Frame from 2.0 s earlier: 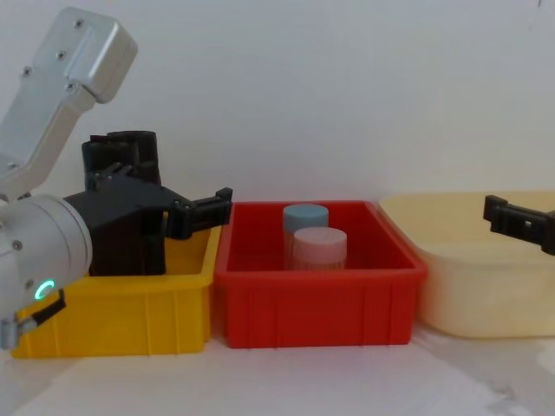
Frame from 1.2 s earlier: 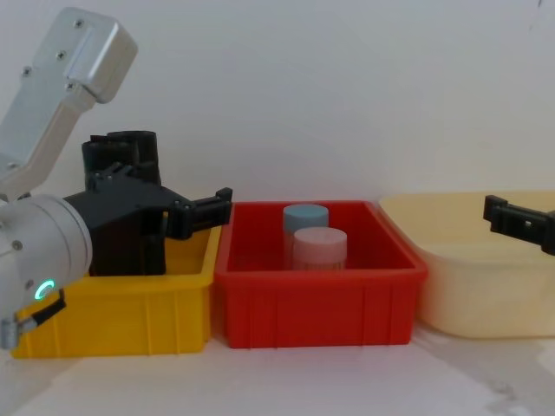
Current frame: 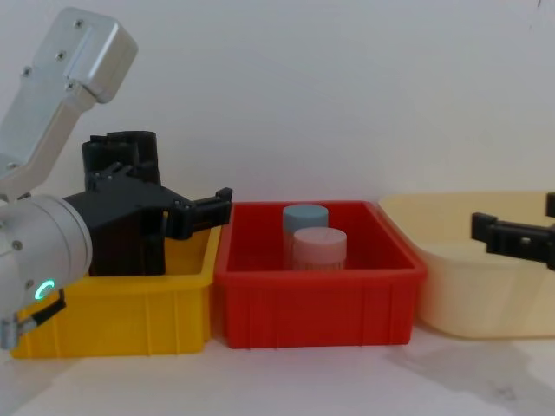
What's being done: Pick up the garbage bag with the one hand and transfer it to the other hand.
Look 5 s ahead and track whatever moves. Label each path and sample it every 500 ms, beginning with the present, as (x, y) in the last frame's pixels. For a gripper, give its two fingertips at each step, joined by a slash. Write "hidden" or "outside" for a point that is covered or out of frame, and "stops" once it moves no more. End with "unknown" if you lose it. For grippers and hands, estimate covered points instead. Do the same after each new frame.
pink-lidded toothpick jar: (319, 274) (319, 274) (319, 274) (319, 274) (318, 274) (319, 273) (321, 272) (343, 236) (377, 177) (455, 131) (494, 157)
robot's right gripper: (477, 225)/(548, 200) (399, 241)/(462, 211) (349, 235)/(409, 208) (316, 236)/(374, 211) (295, 242)/(351, 217) (290, 251)/(345, 226) (292, 252)/(337, 231) (298, 247)/(333, 230) (342, 160)/(379, 147) (443, 76)/(484, 66) (477, 130)/(518, 121)

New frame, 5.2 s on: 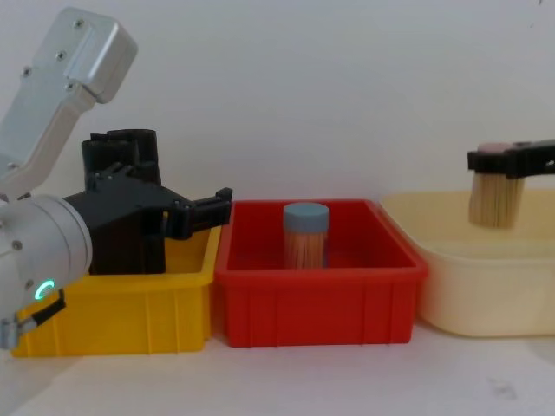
pink-lidded toothpick jar: (496, 185) (496, 244) (498, 254) stops
robot's left gripper: (158, 165)/(231, 192) (158, 165)/(231, 192) (158, 165)/(231, 192) (164, 166)/(236, 194) (163, 150)/(235, 180) (113, 157)/(190, 186) (49, 182)/(129, 207) (52, 178)/(125, 201) (84, 164)/(150, 185) (108, 168)/(168, 185) (129, 173)/(163, 182)
robot's right gripper: (470, 160)/(510, 149) (455, 194)/(512, 176) (458, 196)/(516, 179) (470, 187)/(530, 171) (474, 185)/(535, 169) stops

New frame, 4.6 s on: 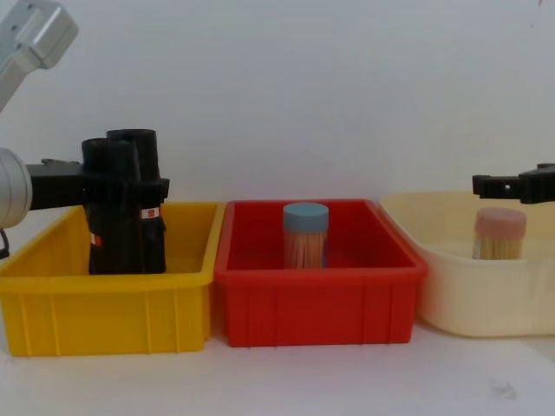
black garbage bag roll: (115, 226) (121, 224) (137, 190) (161, 122) (218, 92) (279, 110) (309, 118) (319, 118) stops
robot's left gripper: (113, 169)/(169, 184) (130, 173)/(163, 182) (144, 158)/(173, 166) (164, 61)/(194, 68) (221, 27)/(250, 32) (294, 63)/(322, 68) (322, 65)/(350, 70) (330, 65)/(358, 70) stops
robot's right gripper: (475, 184)/(537, 169) (475, 184)/(537, 169) (475, 184)/(537, 169) (475, 184)/(537, 169) (475, 184)/(537, 169) (475, 184)/(537, 169) (469, 182)/(529, 167) (428, 174)/(484, 158) (376, 183)/(430, 166) (353, 181)/(409, 168) (338, 180)/(395, 169)

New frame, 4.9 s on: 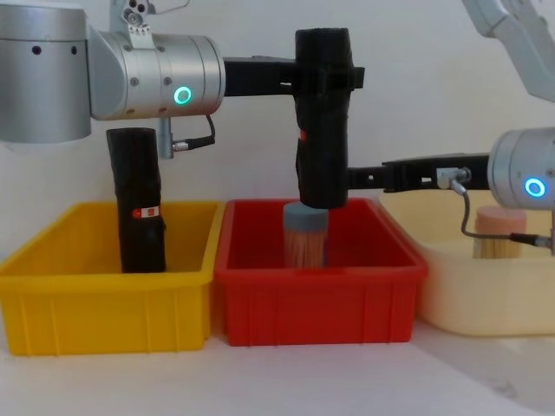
black garbage bag roll: (323, 118) (323, 118) (323, 118) (323, 118) (323, 118) (320, 118) (317, 118) (332, 118) (392, 122) hidden hidden
robot's left gripper: (333, 65)/(361, 69) (333, 65)/(361, 70) (333, 65)/(361, 70) (333, 65)/(361, 70) (333, 65)/(361, 70) (333, 65)/(361, 69) (333, 65)/(361, 70) (325, 63)/(372, 71) (319, 63)/(376, 72) stops
robot's right gripper: (339, 180)/(396, 168) (333, 180)/(390, 166) (317, 170)/(375, 156) (295, 166)/(353, 154) (270, 157)/(328, 147) (267, 158)/(314, 150) (275, 157)/(302, 152) (287, 155)/(314, 151) (350, 160)/(377, 155) (438, 153)/(467, 147) (545, 139)/outside

